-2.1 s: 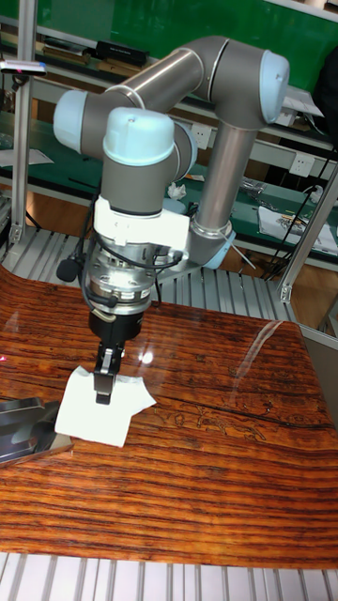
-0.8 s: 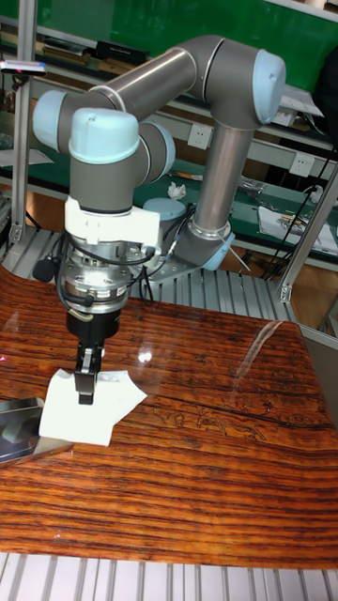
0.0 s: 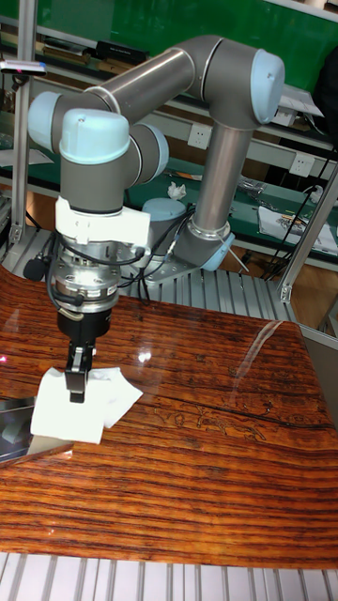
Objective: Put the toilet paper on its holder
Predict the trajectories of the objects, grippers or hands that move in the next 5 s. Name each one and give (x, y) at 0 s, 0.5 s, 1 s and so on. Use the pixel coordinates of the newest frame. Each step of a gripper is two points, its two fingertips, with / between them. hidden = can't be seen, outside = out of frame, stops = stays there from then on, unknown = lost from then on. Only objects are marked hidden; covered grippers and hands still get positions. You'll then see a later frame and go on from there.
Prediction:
white toilet paper roll: (69, 406) (72, 401) (74, 396) (77, 391) (78, 385) (78, 379) (78, 374) (74, 371) (65, 369) (60, 369) (68, 376)
shiny metal toilet paper holder: (29, 428) (27, 424) (26, 419) (25, 419) (25, 419) (25, 419) (25, 419) (25, 419) (26, 420) (26, 422) (29, 427)
black two-finger gripper: (77, 401)/(82, 378) (77, 396)/(85, 374) (77, 390)/(87, 370) (80, 385)/(90, 365) (81, 380)/(92, 360) (81, 374)/(92, 355) (80, 368)/(92, 350) (76, 365)/(89, 347) (67, 364)/(80, 345) (61, 364)/(75, 345) (70, 371)/(83, 350)

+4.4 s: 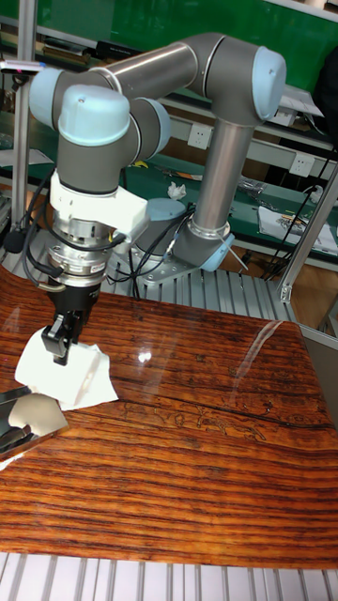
white toilet paper roll: (58, 368) (66, 375) (74, 381) (86, 386) (99, 391) (106, 401) (109, 414) (102, 413) (95, 412) (92, 414) (87, 415)
shiny metal toilet paper holder: (26, 421) (28, 426) (31, 431) (32, 433) stops
black two-finger gripper: (60, 363)/(73, 344) (69, 369)/(81, 349) (77, 376)/(90, 355) (90, 381)/(102, 360) (103, 385)/(115, 365) (111, 395)/(121, 373) (115, 407)/(122, 384) (108, 406)/(116, 383) (102, 406)/(110, 383) (98, 408)/(105, 384) (93, 409)/(101, 385)

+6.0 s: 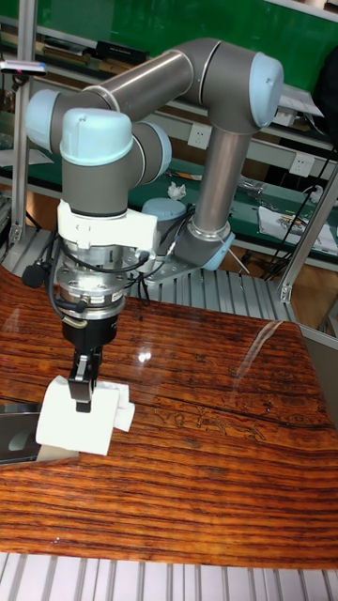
white toilet paper roll: (78, 416) (70, 413) (61, 410) (58, 410) (54, 409) (50, 409) (46, 408) (44, 407) (42, 406) stops
black two-finger gripper: (83, 410)/(92, 387) (75, 407)/(84, 384) (66, 405)/(76, 381) (63, 404)/(72, 380) (60, 404)/(68, 380) (56, 403)/(63, 379) (52, 402)/(58, 378) (51, 401)/(56, 377) (48, 400)/(54, 376) stops

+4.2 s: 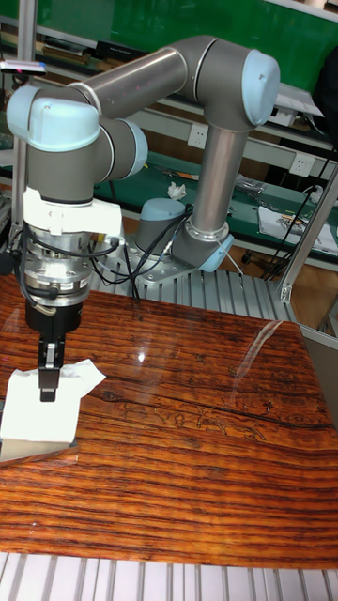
black two-finger gripper: (48, 400)/(53, 376) (48, 400)/(54, 376) (48, 400)/(54, 376) (49, 399)/(54, 375) (49, 398)/(55, 374) (50, 397)/(56, 373) (52, 397)/(58, 373) (53, 396)/(60, 372) (52, 396)/(59, 373) (48, 397)/(56, 373) (41, 396)/(49, 372)

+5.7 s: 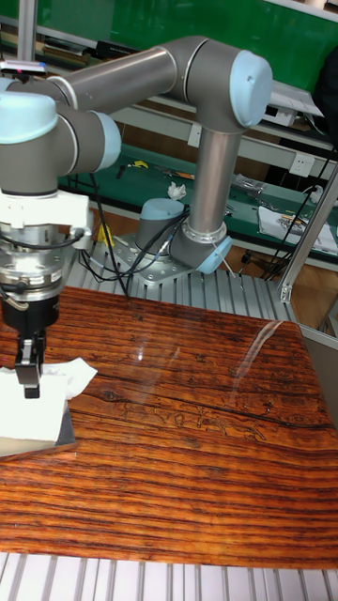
white toilet paper roll: (26, 404) (18, 402) (14, 400) (11, 399) stops
black two-finger gripper: (32, 396)/(40, 372) (21, 394)/(29, 370) (14, 394)/(23, 367) (7, 394)/(18, 364) (6, 388)/(21, 354) (4, 381)/(24, 343) (9, 375)/(37, 339) (20, 373)/(55, 343) (39, 376)/(76, 355) (59, 379)/(95, 368) (81, 380)/(105, 380)

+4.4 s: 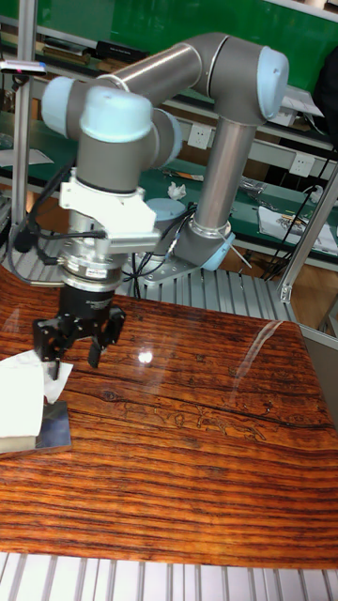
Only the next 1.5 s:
black two-finger gripper: (54, 378)/(93, 365) (81, 380)/(105, 380) (88, 390)/(101, 390) (93, 397)/(98, 398)

